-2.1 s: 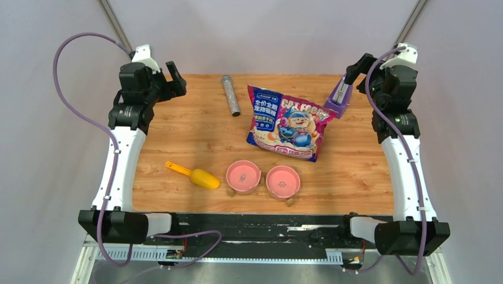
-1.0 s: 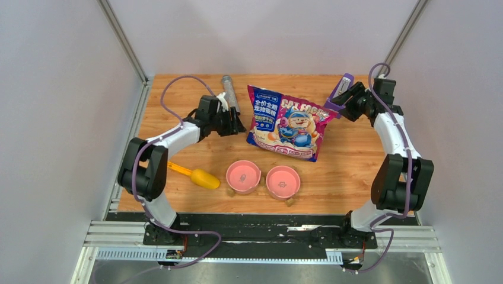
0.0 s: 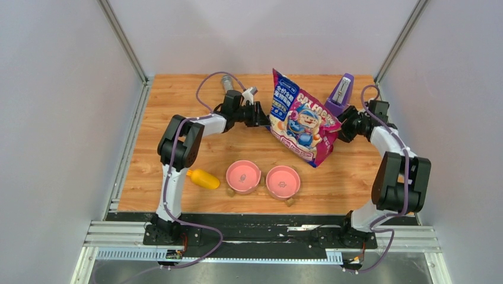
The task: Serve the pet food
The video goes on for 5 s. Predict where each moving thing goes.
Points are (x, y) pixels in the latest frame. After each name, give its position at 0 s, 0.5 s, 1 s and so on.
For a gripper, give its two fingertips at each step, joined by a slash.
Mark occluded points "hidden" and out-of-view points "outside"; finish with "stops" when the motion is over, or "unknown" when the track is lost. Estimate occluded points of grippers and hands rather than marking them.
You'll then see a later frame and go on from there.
robot's left gripper: (270, 125)/(274, 125) (269, 129)/(274, 129) (240, 110)/(252, 111) (214, 154)/(229, 153) (213, 171)/(228, 169) (221, 139)/(237, 138) (233, 120)/(247, 118) (264, 114)/(275, 113) (281, 120)/(288, 121) (272, 92)/(282, 91) (295, 88)/(302, 86)
robot's right gripper: (324, 124)/(330, 133) (333, 122)/(343, 135) (336, 98)/(353, 110) (334, 94)/(351, 105) (329, 98)/(347, 109) (311, 120)/(330, 124) (327, 126)/(328, 126) (320, 126)/(320, 126) (312, 118)/(322, 123) (324, 96)/(332, 100) (320, 102)/(323, 104)

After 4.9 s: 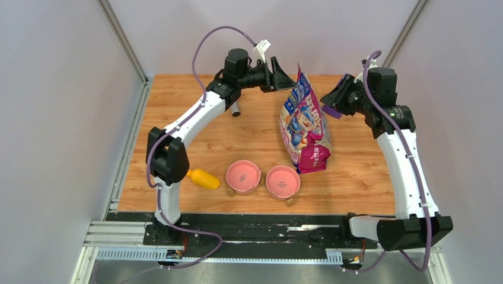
robot's left gripper: (290, 86)/(298, 84) (300, 90)/(307, 88) (304, 94)/(310, 91) (307, 100)/(313, 97) (309, 100)/(316, 97) (311, 99)/(315, 97) (312, 98)/(314, 97) (313, 96)/(316, 94) (314, 98)/(316, 97) stops
robot's right gripper: (321, 99)/(326, 102) (317, 105)/(320, 107) stops

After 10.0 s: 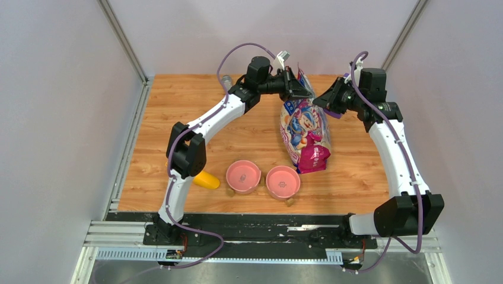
robot's right gripper: (314, 101)/(315, 102) (314, 99)/(316, 101) (315, 98)/(316, 98) (315, 97)/(318, 100) (317, 97)/(318, 97) (329, 95)/(329, 95) (309, 94)/(322, 98) (311, 99)/(314, 100) (313, 98)/(313, 98) (317, 98)/(317, 98) (319, 98)/(320, 98)

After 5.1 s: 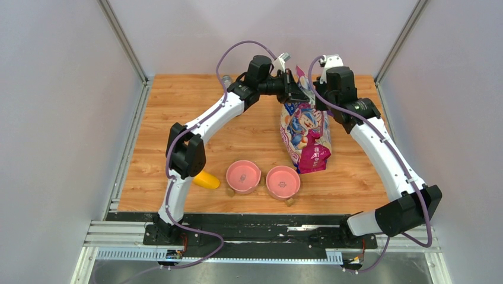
robot's left gripper: (309, 99)/(309, 99) (309, 99)/(309, 99) (308, 100)/(308, 100) (298, 101)/(298, 101) (289, 89)/(289, 89) (289, 94)/(303, 92) (299, 105)/(307, 103) (298, 99)/(298, 99) (286, 99)/(286, 99) (283, 95)/(285, 95) (281, 91)/(292, 90)
robot's right gripper: (318, 98)/(319, 98) (317, 101)/(323, 101) (320, 102)/(321, 102) (333, 98)/(334, 98) (328, 99)/(329, 100) (326, 101)/(327, 101) (325, 102)/(325, 102) (329, 100)/(329, 100) (312, 106)/(327, 107) (324, 103)/(324, 103) (340, 97)/(341, 97)

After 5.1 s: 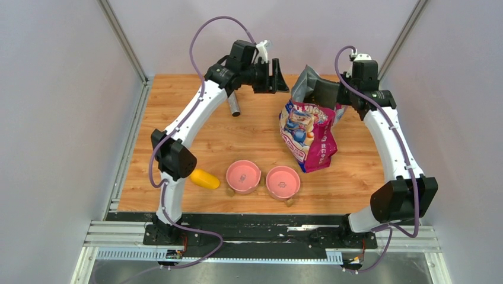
yellow plastic scoop: (196, 176) (196, 176) (196, 176) (196, 176) (197, 170) (201, 151) (218, 104) (234, 76) (239, 76) stops
robot's left gripper: (276, 91)/(288, 89) (216, 108)/(235, 103) (183, 158)/(202, 148) (179, 175)/(194, 165) (187, 175)/(194, 169) (196, 154)/(197, 154) (222, 85)/(224, 84) (239, 67)/(240, 68) (243, 69)/(244, 71) (237, 67)/(246, 71) (225, 79)/(238, 76)
robot's right gripper: (340, 96)/(341, 96) (333, 82)/(340, 83) (315, 72)/(335, 72) (313, 74)/(333, 74) (314, 74)/(333, 74) (311, 76)/(331, 76) (264, 97)/(280, 89) (243, 113)/(251, 103) (237, 104)/(240, 100) (243, 100)/(243, 99) (244, 110)/(245, 109)

